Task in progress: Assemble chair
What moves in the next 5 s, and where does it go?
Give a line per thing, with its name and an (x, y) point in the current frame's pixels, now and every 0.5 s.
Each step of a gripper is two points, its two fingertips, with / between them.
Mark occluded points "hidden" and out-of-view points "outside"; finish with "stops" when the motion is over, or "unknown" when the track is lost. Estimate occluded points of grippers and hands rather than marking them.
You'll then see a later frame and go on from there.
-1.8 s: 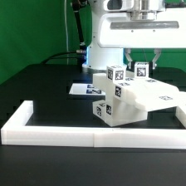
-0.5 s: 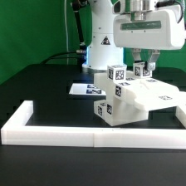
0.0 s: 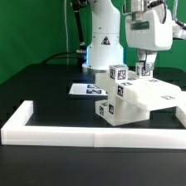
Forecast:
white cube nut with markers: (144, 70) (146, 70) (147, 70) (147, 70) (147, 70) (147, 70) (148, 70) (148, 70) (149, 70) stops
gripper: (144, 68)/(148, 69) (147, 68)/(149, 70) (149, 68)/(150, 70) (145, 67)/(161, 70) (139, 68)/(163, 69) (134, 69)/(163, 69) (141, 69)/(156, 69) (143, 68)/(155, 69) (145, 68)/(154, 69) (148, 68)/(154, 69) (145, 67)/(162, 69)

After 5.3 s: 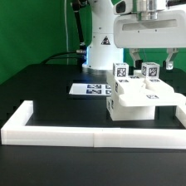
white cube nut with markers: (151, 71) (151, 71) (151, 71) (153, 70) (152, 70) (151, 70) (153, 70) (155, 70) (156, 70) stops
gripper: (142, 67)/(165, 69) (139, 69)/(168, 69) (139, 69)/(167, 68) (146, 69)/(159, 69) (146, 69)/(159, 69) (147, 69)/(159, 69) (148, 69)/(159, 69) (151, 68)/(159, 69) (154, 68)/(159, 70) (154, 68)/(163, 70) (150, 68)/(172, 69)

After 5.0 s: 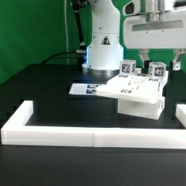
white cube nut with markers: (157, 70) (157, 70) (158, 70) (158, 70) (159, 70) (159, 70) (160, 70) (162, 69) (164, 69) stops
white chair assembly: (137, 91) (137, 91) (137, 91) (138, 91) (139, 91) (140, 91) (143, 90) (147, 88) (153, 85) stops
gripper: (150, 68)/(172, 69) (147, 69)/(175, 69) (147, 70)/(177, 69) (152, 70)/(169, 69) (154, 70)/(167, 69) (154, 69)/(167, 69) (155, 69)/(166, 69) (159, 69)/(167, 70) (163, 68)/(167, 70) (162, 67)/(168, 71) (161, 67)/(169, 72)

